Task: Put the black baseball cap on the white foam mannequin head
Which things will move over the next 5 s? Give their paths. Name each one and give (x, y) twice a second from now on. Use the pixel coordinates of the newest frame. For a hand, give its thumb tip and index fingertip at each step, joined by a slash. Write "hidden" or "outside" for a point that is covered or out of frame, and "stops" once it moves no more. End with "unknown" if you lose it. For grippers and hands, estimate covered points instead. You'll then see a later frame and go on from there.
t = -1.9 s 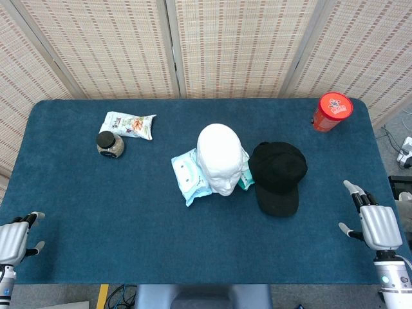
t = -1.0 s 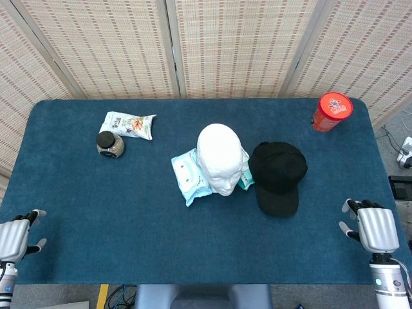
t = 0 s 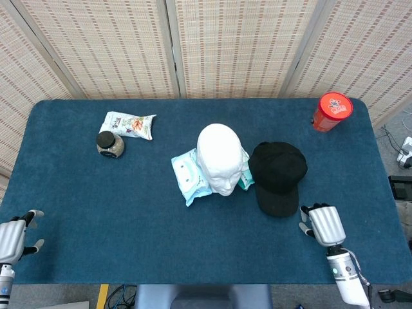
black baseball cap: (277, 176) (277, 176) (277, 176) (278, 175) (279, 170) (280, 166) (281, 164) (284, 160) (283, 160) (288, 157) (287, 151)
right robot hand: (300, 224)/(304, 220) (289, 221)/(292, 218) (281, 219)/(284, 215) (281, 216)/(283, 210) (284, 208)/(282, 191) (286, 203)/(282, 181) (289, 199)/(287, 187) (294, 192)/(293, 187) (293, 190)/(292, 185) (306, 181)/(305, 176) (310, 162)/(308, 157)

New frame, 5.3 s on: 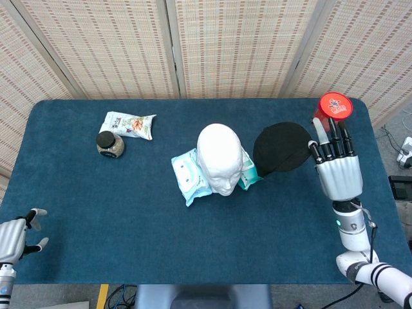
black baseball cap: (286, 148) (277, 136) (285, 122) (280, 114) (267, 109) (254, 106) (240, 107) (222, 110) (204, 115) (190, 122) (196, 125)
left robot hand: (47, 239)/(46, 212) (44, 237)/(42, 210) (45, 237)/(43, 210) (46, 238)/(45, 211) (48, 238)/(47, 211) (50, 238)/(49, 212) (48, 237)/(47, 210) (47, 236)/(45, 209) (49, 237)/(47, 210) (53, 239)/(51, 213) (57, 242)/(57, 216)
right robot hand: (313, 151)/(310, 145) (302, 131)/(299, 125) (307, 117)/(305, 112) (298, 107)/(296, 101) (280, 99)/(277, 94) (259, 93)/(255, 88) (239, 92)/(235, 88) (223, 95)/(219, 91) (208, 101)/(204, 97) (197, 111)/(193, 109) (209, 119)/(205, 118)

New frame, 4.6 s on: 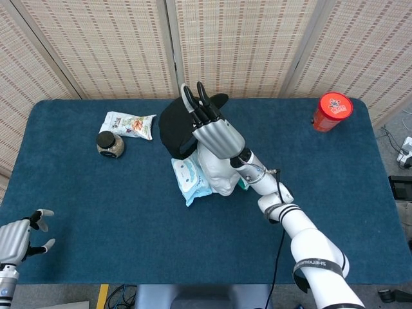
black baseball cap: (187, 124) (199, 125) (207, 129) (215, 138) (224, 144) (229, 152) (232, 159) (230, 164) (228, 168) (227, 170) (226, 172)
left robot hand: (54, 240)/(53, 214) (58, 243)/(58, 217) (61, 244)/(61, 219) stops
right robot hand: (196, 114)/(191, 112) (212, 120)/(208, 120) (225, 134)/(221, 134) (236, 151)/(232, 151) (249, 161)/(244, 160) (257, 173)/(252, 171) (262, 183)/(259, 181) (260, 191)/(256, 189) (252, 200)/(248, 197) (250, 203)/(246, 201) (248, 205)/(244, 203)

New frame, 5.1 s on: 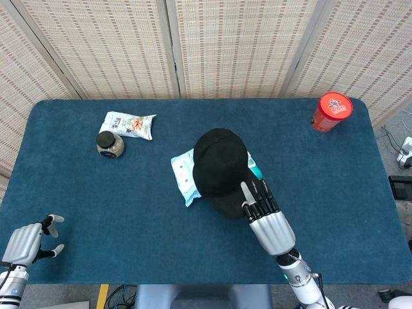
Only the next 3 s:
left robot hand: (63, 245)/(63, 220) (63, 245)/(64, 220) (64, 246)/(64, 220) (61, 244)/(61, 218) (52, 240)/(53, 215) (47, 233)/(47, 209) (44, 230)/(43, 206)
right robot hand: (247, 206)/(243, 204) (250, 206)/(247, 203) (259, 207)/(248, 185) (291, 212)/(281, 178) (327, 216)/(330, 175) (343, 218)/(354, 179) (352, 220)/(368, 181)

